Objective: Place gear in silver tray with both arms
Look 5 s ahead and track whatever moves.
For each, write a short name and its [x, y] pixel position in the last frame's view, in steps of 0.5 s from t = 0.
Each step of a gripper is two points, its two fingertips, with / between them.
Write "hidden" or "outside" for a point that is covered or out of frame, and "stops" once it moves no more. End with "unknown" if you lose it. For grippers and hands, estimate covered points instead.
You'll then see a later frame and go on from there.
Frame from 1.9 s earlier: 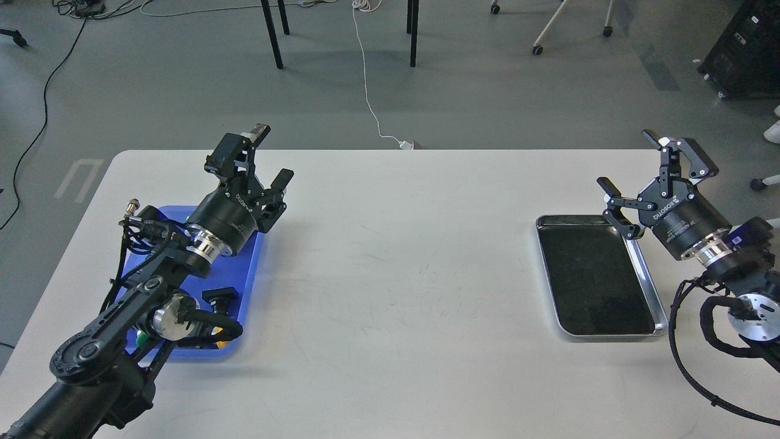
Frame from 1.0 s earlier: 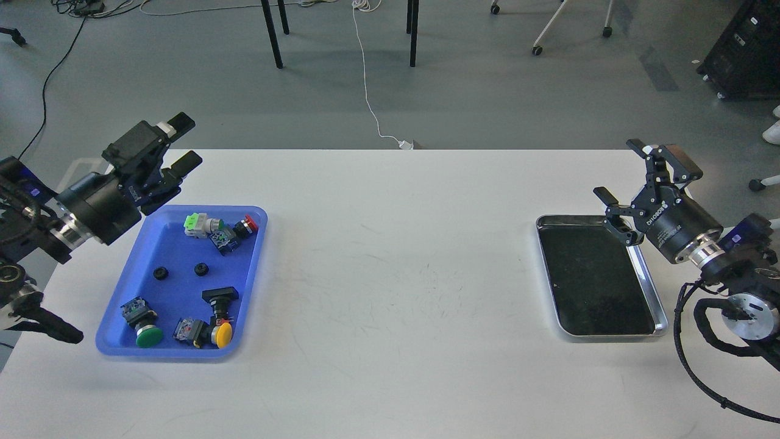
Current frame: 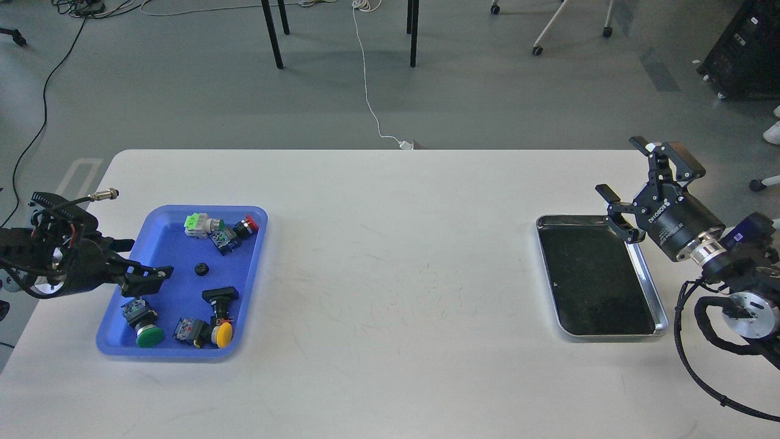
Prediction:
small black gear: [161, 273] [161, 273] [161, 273] [192, 210] [362, 229] [388, 252] [411, 276] [424, 289] stops
robot's left gripper: [171, 270]/[136, 248] [180, 276]/[155, 261] [167, 274]/[162, 271] [210, 201]/[206, 197] [375, 229]/[372, 223] [464, 278]/[461, 271] [429, 279]/[426, 273] [429, 293]/[423, 279] [464, 299]/[448, 256] [366, 153]/[352, 176] [219, 97]/[254, 137]
robot's right gripper: [633, 139]/[601, 183] [634, 140]/[601, 183] [634, 140]/[601, 183] [634, 130]/[599, 175] [609, 31]/[572, 86] outside/[530, 22] outside/[529, 33] outside/[531, 42] outside/[553, 45] [601, 89]/[582, 142] [494, 190]/[525, 192]

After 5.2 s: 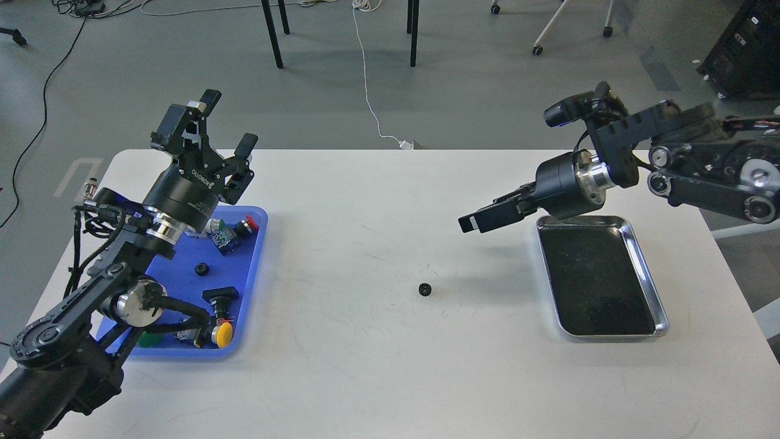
small black gear: [424, 289] [424, 289] [424, 289] [424, 289] [424, 289] [434, 281] [518, 223] [628, 239] [605, 255] [594, 261] [594, 261]
robot's left gripper: [214, 94]/[251, 135] [213, 96]/[250, 136] [206, 92]/[244, 132] [207, 93]/[246, 133] [206, 93]/[244, 132] [205, 92]/[243, 132] [204, 91]/[244, 131] [220, 93]/[260, 132] [222, 94]/[261, 134] [225, 94]/[264, 134] [228, 94]/[270, 133]
robot's right gripper: [462, 229]/[493, 211] [447, 290]/[465, 253] [425, 299]/[434, 273] [423, 299]/[430, 278] [416, 300]/[421, 285] [428, 292]/[430, 285] [533, 219]/[536, 212] [621, 244]/[625, 238] [587, 259]/[609, 236] [552, 203]/[585, 191] [574, 73]/[554, 120]

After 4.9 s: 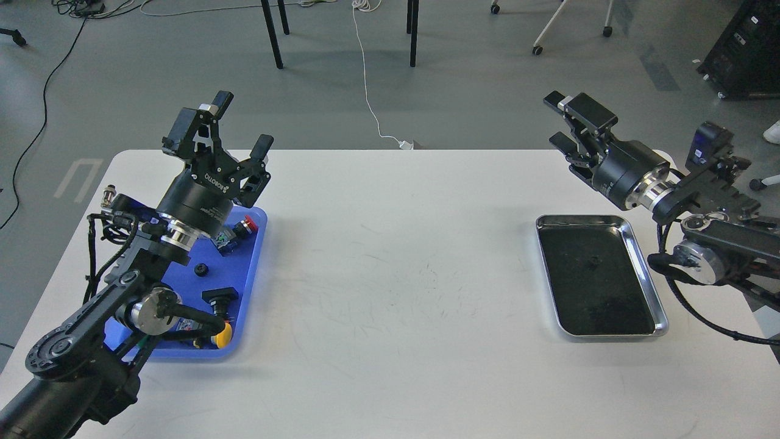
small black gear: [201, 270] [201, 270] [201, 270] [201, 270] [201, 270] [201, 270] [201, 270] [201, 270] [204, 261] [218, 214] [375, 232]
robot's left gripper: [226, 95]/[267, 134] [240, 98]/[281, 138] [240, 97]/[279, 138] [204, 74]/[238, 120] [231, 163]/[202, 160] [217, 280]/[188, 256] [218, 272]/[196, 256] [213, 274]/[201, 266] [208, 266]/[203, 262] [208, 216]/[203, 211] [384, 216]/[380, 209]
robot's right gripper: [556, 85]/[550, 128] [631, 66]/[589, 116] [634, 75]/[596, 124] [616, 101]/[579, 149] [600, 105]/[564, 152] [601, 110]/[566, 157] [603, 114]/[567, 160] [601, 114]/[566, 161] [604, 112]/[568, 159] [603, 105]/[567, 152] [604, 27]/[565, 82]

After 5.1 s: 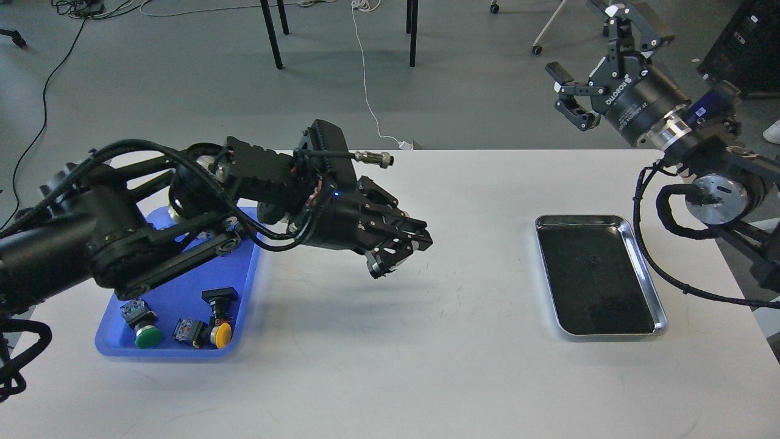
small black gear: [420, 240] [443, 286] [446, 315] [444, 321] [444, 321] [444, 321] [444, 321] [444, 321] [444, 321] [444, 321] [453, 309]
robot's left gripper: [424, 238]/[421, 230] [500, 317]/[497, 309] [455, 317]/[453, 310] [454, 336]/[440, 296] [462, 288]/[438, 252] [287, 106]/[298, 145] [243, 96]/[271, 137] stops
robot's right gripper: [589, 3]/[551, 62] outside/[491, 49] outside/[494, 56] [521, 8]/[495, 67] [582, 36]/[555, 92] [528, 175]/[548, 196] [465, 275]/[490, 244] [449, 331]/[457, 287] [440, 340]/[444, 308] [444, 331]/[446, 315] [445, 327]/[446, 321]

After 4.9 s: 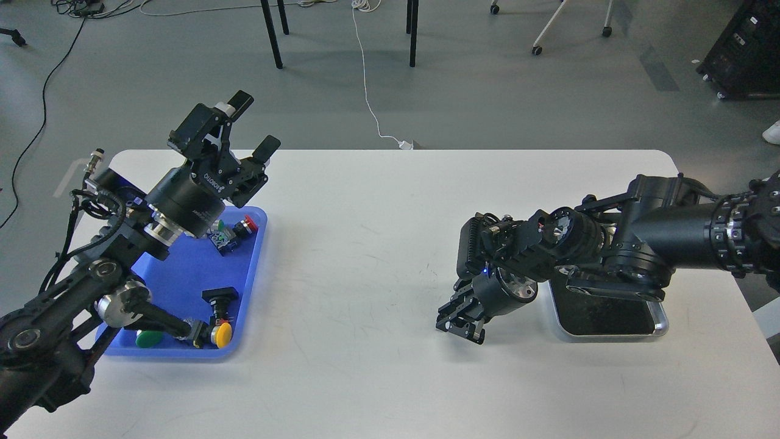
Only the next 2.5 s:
small black gear: [444, 321] [501, 253] [611, 289] [610, 301] stops
robot's left gripper: [245, 97]/[274, 138] [247, 97]/[275, 139] [262, 101]/[291, 142] [262, 104]/[290, 145] [261, 112]/[289, 152] [256, 128]/[287, 165]
robot's right gripper: [445, 327]/[446, 321] [496, 260]/[498, 253] [612, 298]/[616, 290] [599, 314]/[619, 283] [554, 215]/[587, 206] [574, 123]/[555, 171]

